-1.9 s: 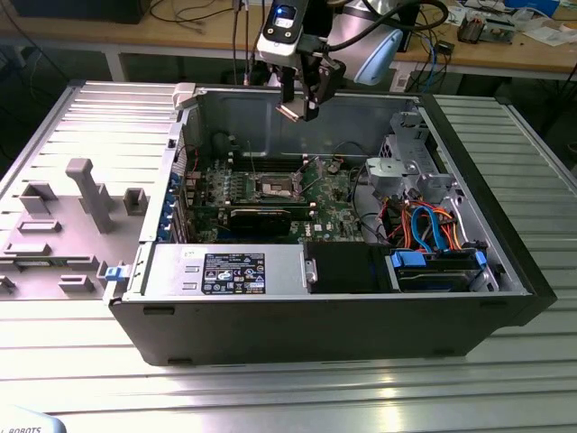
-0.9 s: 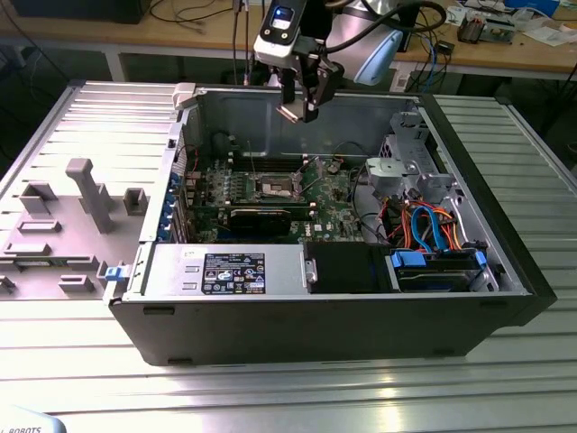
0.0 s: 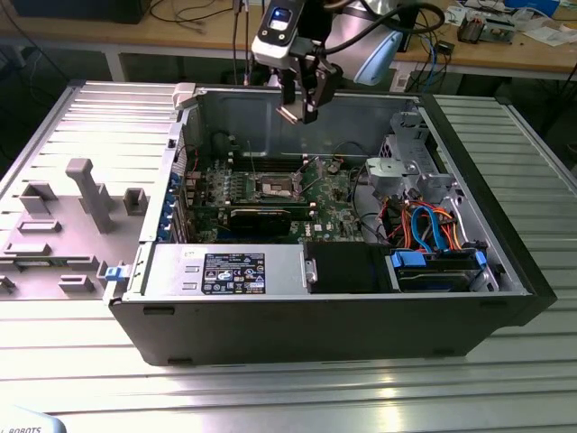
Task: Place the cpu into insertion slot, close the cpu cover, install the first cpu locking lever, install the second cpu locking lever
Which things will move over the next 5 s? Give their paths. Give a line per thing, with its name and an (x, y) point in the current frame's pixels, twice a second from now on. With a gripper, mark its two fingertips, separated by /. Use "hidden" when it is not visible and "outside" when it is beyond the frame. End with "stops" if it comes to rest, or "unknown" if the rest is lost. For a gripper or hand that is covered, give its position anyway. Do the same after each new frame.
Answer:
gripper: (307, 131)/(289, 115) (306, 132)/(289, 116) (305, 132)/(289, 117) (303, 134)/(287, 118) (302, 136)/(288, 119) (299, 136)/(285, 119) stops

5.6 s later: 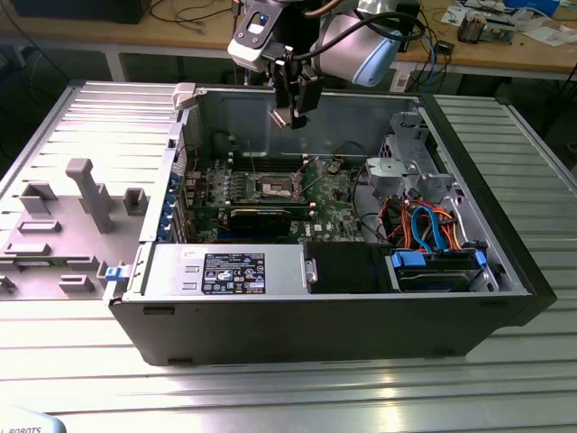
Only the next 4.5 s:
gripper: (296, 136)/(283, 120) (296, 136)/(283, 120) (296, 136)/(283, 120) (296, 137)/(283, 120) (295, 138)/(284, 121) (295, 139)/(284, 122) (292, 142)/(283, 125) (291, 146)/(284, 128) stops

